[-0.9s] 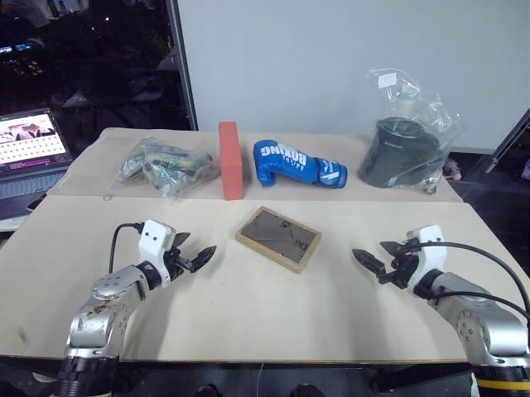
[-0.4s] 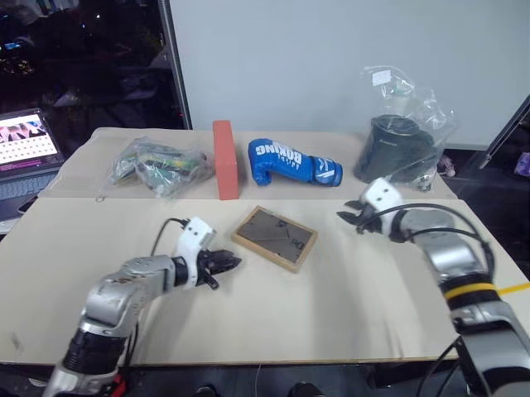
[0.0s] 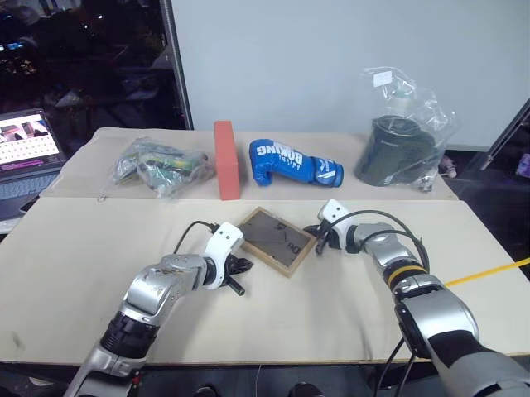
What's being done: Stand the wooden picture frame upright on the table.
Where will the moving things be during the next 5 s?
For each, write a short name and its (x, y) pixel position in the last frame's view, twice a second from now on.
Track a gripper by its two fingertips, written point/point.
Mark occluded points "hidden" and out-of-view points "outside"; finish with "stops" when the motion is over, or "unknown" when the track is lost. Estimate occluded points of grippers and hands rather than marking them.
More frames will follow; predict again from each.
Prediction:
wooden picture frame: (275, 241) (256, 259) (254, 260) (258, 259) (255, 260) (249, 255) (252, 228) (260, 222) (268, 217) (270, 214) (271, 212)
left gripper: (253, 264)/(248, 261) (228, 264)/(224, 261) (219, 270)/(215, 268) (239, 266)/(232, 268) (264, 271)/(253, 273) (260, 275)/(255, 277) (259, 247)/(258, 254) (262, 239)/(258, 245) (265, 230)/(259, 236) (264, 225)/(257, 231) (263, 222)/(256, 228)
right gripper: (303, 230)/(306, 227) (289, 277)/(291, 274) (287, 296)/(290, 293) (295, 271)/(297, 267) (287, 268)/(288, 265) (285, 259)/(287, 255) (296, 214)/(298, 203) (288, 227)/(291, 203) (280, 240)/(285, 203) (295, 224)/(307, 185) (311, 203)/(329, 164)

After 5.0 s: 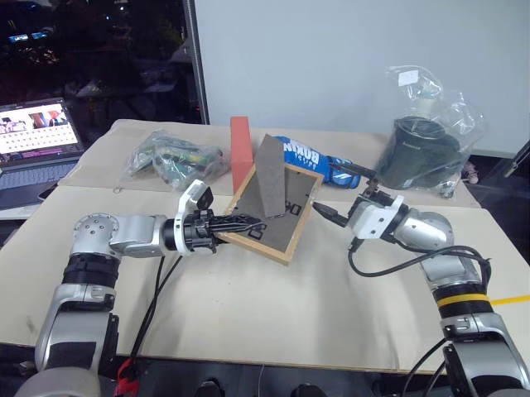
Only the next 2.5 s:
wooden picture frame: (271, 212) (272, 218) (264, 220) (284, 187) (296, 207) (301, 221)
left gripper: (263, 222)/(256, 228) (265, 227)/(258, 233) (262, 229)/(250, 251) (211, 219)/(197, 211) (214, 224)/(199, 207) (218, 227)/(201, 207)
right gripper: (311, 203)/(329, 164) (305, 207)/(311, 188) (300, 213)/(304, 195) (303, 218)/(308, 207) (303, 242)/(308, 234) (300, 257)/(305, 252)

